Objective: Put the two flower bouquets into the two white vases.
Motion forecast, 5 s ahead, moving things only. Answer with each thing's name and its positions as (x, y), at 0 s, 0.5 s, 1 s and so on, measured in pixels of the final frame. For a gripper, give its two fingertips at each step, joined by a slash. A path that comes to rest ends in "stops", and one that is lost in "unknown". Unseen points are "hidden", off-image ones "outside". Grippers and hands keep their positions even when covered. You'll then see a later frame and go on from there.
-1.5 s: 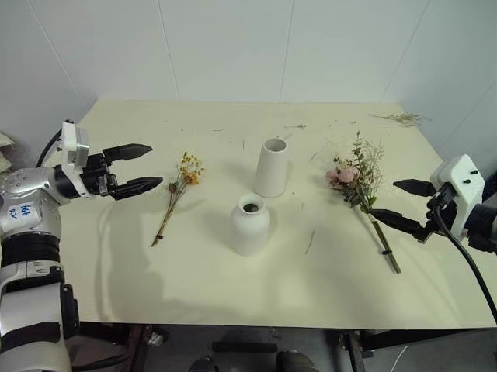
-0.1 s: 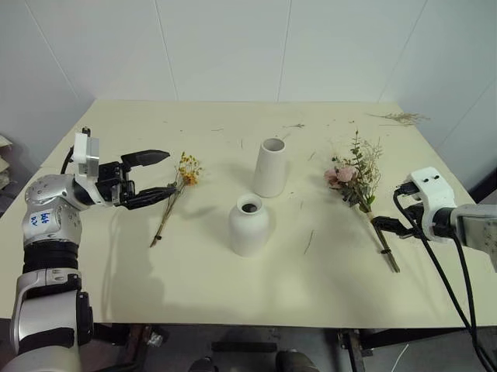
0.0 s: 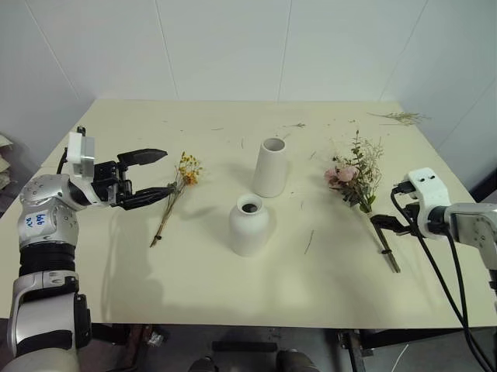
pink rose bouquet: (362, 190) (366, 177) (370, 165) (363, 99) (337, 27) (310, 19) (285, 21) (267, 31) (264, 52) (254, 83) (257, 91)
yellow flower bouquet: (176, 193) (176, 193) (176, 193) (172, 194) (165, 195) (162, 196) (160, 197) (159, 197) (157, 197) (157, 198) (164, 195)
left gripper: (168, 153)/(174, 189) (164, 152)/(171, 189) (161, 151)/(169, 188) (160, 143)/(174, 177) (164, 136)/(179, 166) (156, 141)/(172, 170) (152, 146)/(169, 176) (150, 148)/(167, 178) (151, 145)/(168, 176) (151, 144)/(169, 175) (154, 142)/(173, 172)
right gripper: (392, 209)/(370, 219) (385, 198)/(371, 207) (377, 187)/(372, 195) (365, 126)/(359, 131) (339, 57)/(328, 60) (309, 49)/(298, 51) (283, 51)/(274, 53) (263, 60)/(254, 63) (258, 80)/(249, 82) (268, 79)/(238, 91) (293, 104)/(264, 124)

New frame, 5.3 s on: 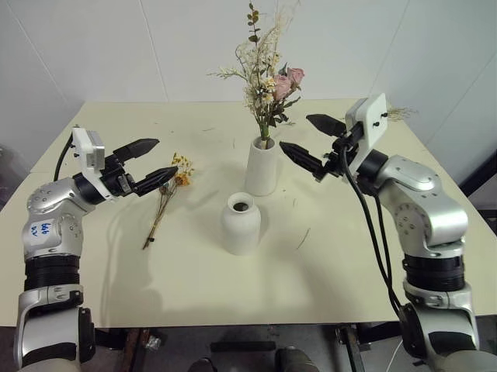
pink rose bouquet: (266, 91) (275, 95) (277, 95) (279, 95) (280, 94) (281, 94) (283, 94) stops
yellow flower bouquet: (168, 195) (175, 192) (177, 192) (177, 191) (177, 190) (176, 190) (188, 137) (200, 72) (214, 22) (232, 52) (250, 82)
left gripper: (159, 141)/(179, 167) (161, 158)/(186, 171) (165, 195)/(191, 203) (164, 203)/(186, 209) (162, 205)/(179, 210) (161, 206)/(172, 210) (181, 159)/(188, 162) (202, 100)/(208, 102) (224, 53)/(228, 56) (242, 94)/(246, 97) (260, 135)/(264, 138)
right gripper: (306, 116)/(280, 143) (319, 177)/(310, 215) (330, 179)/(325, 219) (333, 178)/(328, 217) (333, 176)/(327, 214) (334, 174)/(326, 212) (342, 176)/(333, 214) (351, 178)/(342, 216) (360, 180)/(353, 222) (360, 186)/(355, 228) (360, 191)/(357, 235)

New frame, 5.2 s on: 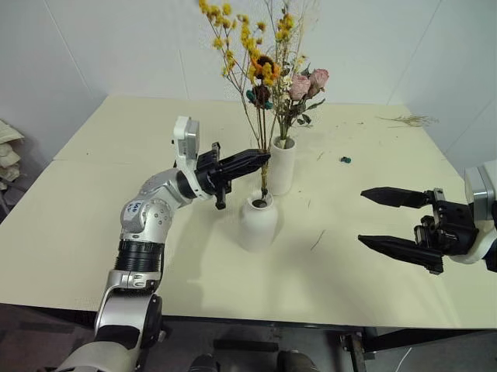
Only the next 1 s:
yellow flower bouquet: (257, 95) (259, 116) (259, 177)
left gripper: (267, 151)/(271, 155) (268, 160)/(271, 164) (255, 157)/(269, 184)

